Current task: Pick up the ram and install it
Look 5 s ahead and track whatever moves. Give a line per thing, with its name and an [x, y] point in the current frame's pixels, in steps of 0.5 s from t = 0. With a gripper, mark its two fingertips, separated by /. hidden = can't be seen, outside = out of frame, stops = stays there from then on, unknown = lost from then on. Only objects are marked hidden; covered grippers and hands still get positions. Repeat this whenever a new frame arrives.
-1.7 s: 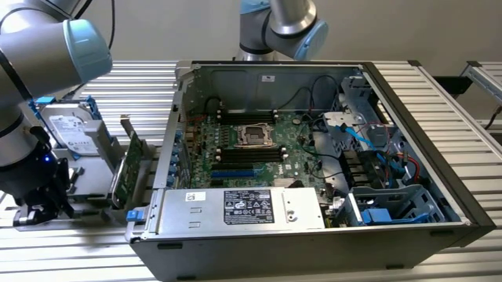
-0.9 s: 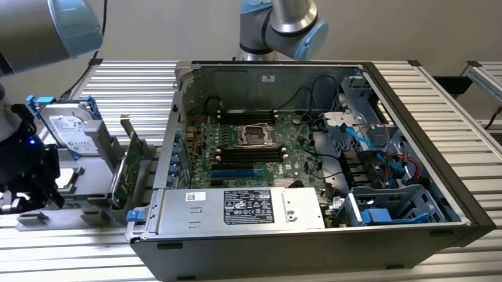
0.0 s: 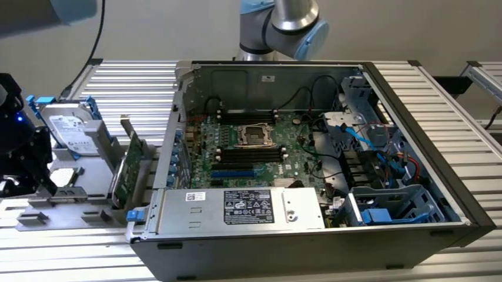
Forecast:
green RAM stick: [38, 192] [42, 184] [45, 175] [50, 167] [58, 158] [68, 150] [79, 143] [90, 136] [105, 130] [121, 125] [139, 122]
gripper: [49, 193]/[48, 195] [52, 185]/[51, 187] [54, 176]/[53, 178] [59, 167]/[58, 169] [66, 158]/[65, 160] [74, 147]/[73, 149] [87, 140]/[86, 143] [102, 135]/[101, 137] [118, 129]/[117, 131] [134, 124]/[134, 126] [153, 121]/[152, 123]

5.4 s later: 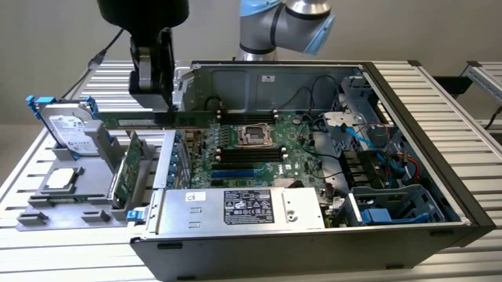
green RAM stick: [154, 121] [170, 116] [183, 111] [191, 106] [199, 102] [209, 99] [219, 96] [231, 94] [238, 92] [244, 90] [249, 88]
gripper: [167, 119]/[167, 121] [183, 115]/[182, 117] [194, 109]/[194, 111] [200, 104]/[200, 106] [207, 100]/[207, 102] [217, 97]/[217, 99] [228, 95]/[228, 96] [239, 93]/[239, 94] [248, 91]/[249, 93] [255, 90]/[256, 91] [257, 87]/[257, 88]

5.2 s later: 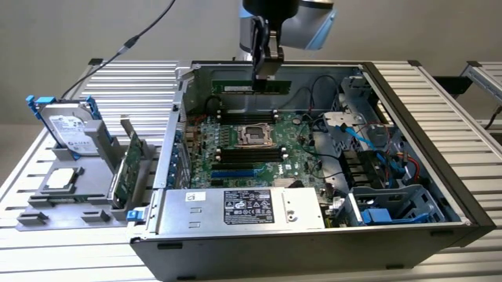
green RAM stick: [252, 87] [254, 84] [256, 81] [257, 81] [257, 81] [257, 81] [257, 81] [258, 86] [258, 92] [257, 97] [257, 103]
gripper: [257, 86]/[257, 87] [257, 82]/[258, 83] [261, 79]/[261, 80] [262, 79]/[263, 80] [262, 79]/[263, 80] [262, 79]/[263, 80] [262, 80]/[263, 81] [263, 85]/[263, 86] [262, 89]/[263, 91] [262, 95]/[262, 96] [262, 102]/[262, 103]

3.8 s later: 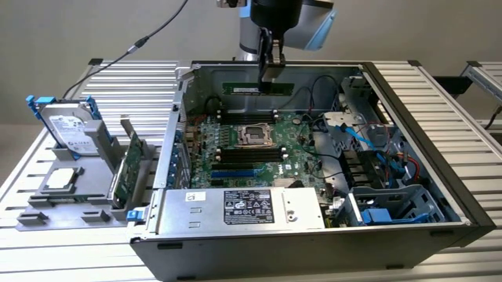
green RAM stick: [258, 89] [257, 95] [257, 101] [256, 106] [255, 111] [254, 116] [253, 120] [253, 123] [253, 126] [253, 129] [253, 133]
gripper: [263, 88]/[263, 89] [262, 92]/[262, 94] [262, 99]/[262, 101] [262, 106]/[262, 107] [261, 111]/[261, 112] [260, 115]/[260, 116] [259, 118]/[259, 120] [259, 122]/[259, 123] [258, 125]/[259, 126] [258, 128]/[259, 130] [258, 132]/[258, 133]

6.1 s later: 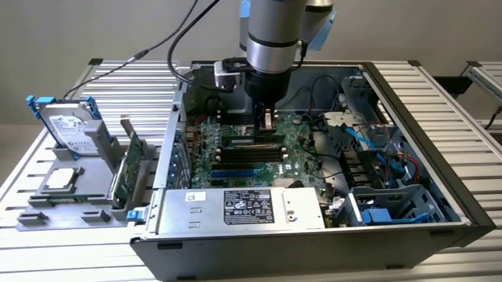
green RAM stick: [253, 141] [253, 144] [253, 147] [252, 148] [252, 150] stops
gripper: [258, 139]/[258, 140] [258, 143]/[258, 144] [258, 146]/[258, 147] [257, 148]/[258, 149] stops

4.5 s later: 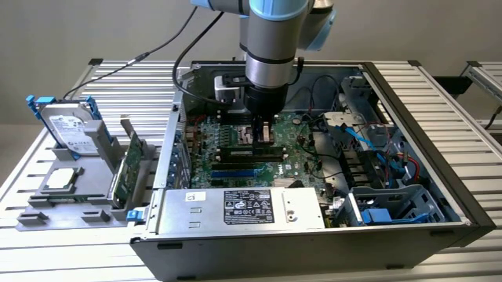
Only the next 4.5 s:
gripper: [257, 151]/[257, 152] [257, 151]/[257, 152] [257, 152]/[257, 153] [257, 152]/[257, 153] [257, 152]/[257, 153] [257, 153]/[257, 154] [257, 152]/[257, 156] [256, 147]/[258, 157] [255, 144]/[257, 154] [255, 141]/[257, 150]

